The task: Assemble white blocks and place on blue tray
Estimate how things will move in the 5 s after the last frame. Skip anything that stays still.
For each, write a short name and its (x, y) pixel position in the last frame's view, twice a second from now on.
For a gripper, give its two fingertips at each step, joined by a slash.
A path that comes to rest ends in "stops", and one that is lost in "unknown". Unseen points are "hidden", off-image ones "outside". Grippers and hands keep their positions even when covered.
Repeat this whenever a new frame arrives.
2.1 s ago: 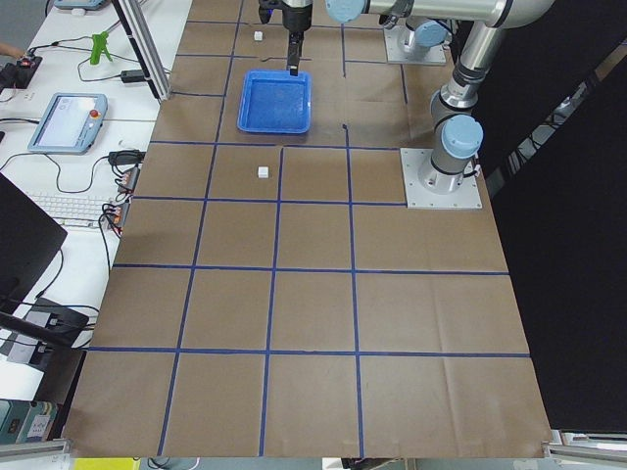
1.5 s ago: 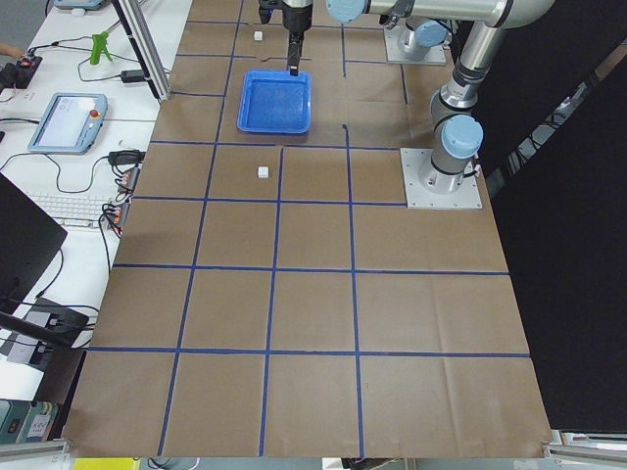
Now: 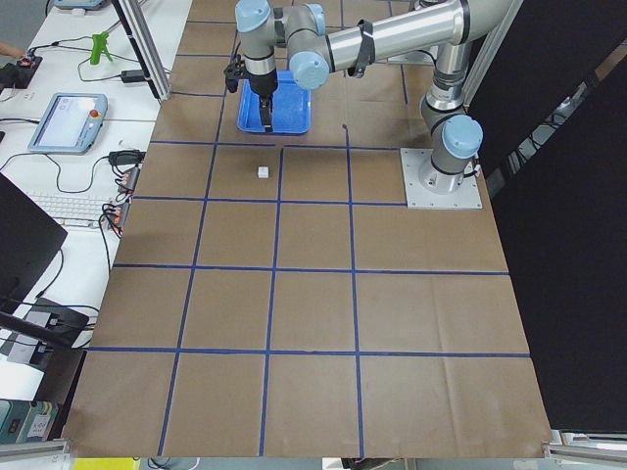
white block: (264, 172) (264, 172) (264, 172) (263, 169) (262, 163) (262, 157) (267, 141) (273, 124) (279, 107) stops
white block: hidden (258, 36) (258, 36) (258, 36) (258, 36) (258, 36) (258, 36) (258, 36) (258, 36) (262, 31) (267, 24)
right gripper: (268, 132)/(268, 124) (261, 158)/(261, 149) (260, 175)/(260, 165) (260, 175)/(261, 166) (259, 168)/(261, 160) (259, 162)/(261, 155) (263, 144)/(268, 139) (268, 125)/(276, 123) (273, 106)/(284, 106) (273, 102)/(288, 102) (272, 102)/(290, 101)
left gripper: outside outside outside outside outside (247, 30)/(269, 31) (248, 31)/(268, 32) (250, 33)/(266, 33) (252, 34)/(264, 34) (257, 29)/(267, 29) (262, 22)/(272, 23)

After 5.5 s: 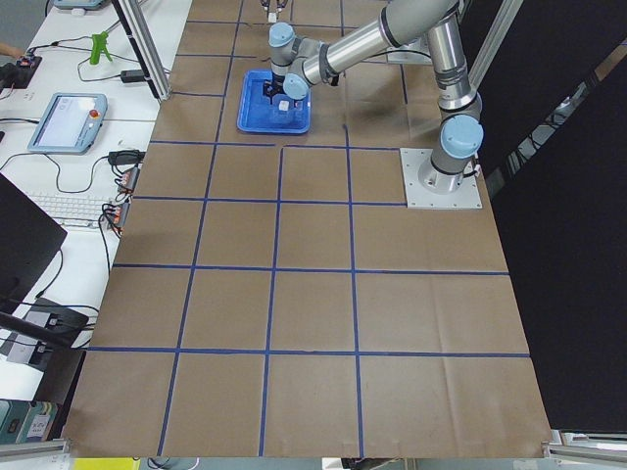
white block: (272, 18) (274, 37) (276, 57) (278, 77) (281, 88) (284, 96) stops
right gripper: (271, 103)/(293, 101) (275, 90)/(299, 86) (280, 76)/(304, 72) (284, 63)/(310, 57) (288, 66)/(304, 59) (291, 71)/(298, 62) (291, 71)/(296, 63) stops
left gripper: (267, 16)/(277, 17) (269, 35)/(279, 36) (271, 55)/(282, 56) (273, 75)/(284, 76) (276, 86)/(287, 87) (279, 94)/(290, 95) stops

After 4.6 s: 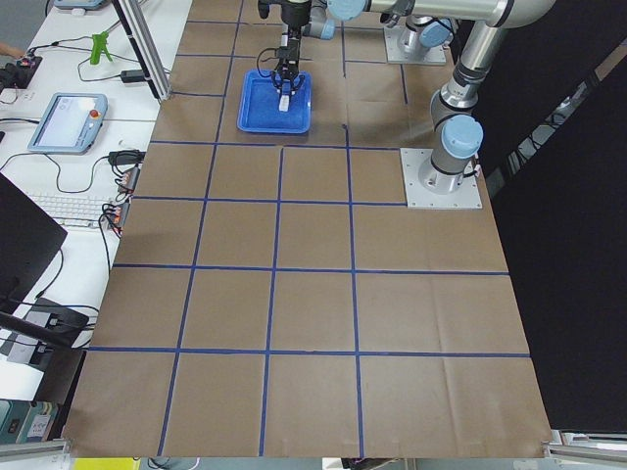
left gripper: (280, 97)/(291, 98) (280, 97)/(291, 98) (280, 97)/(291, 98) (280, 97)/(291, 98) (279, 96)/(292, 97) (275, 94)/(292, 96) (264, 86)/(285, 89) (259, 82)/(282, 86) outside outside outside

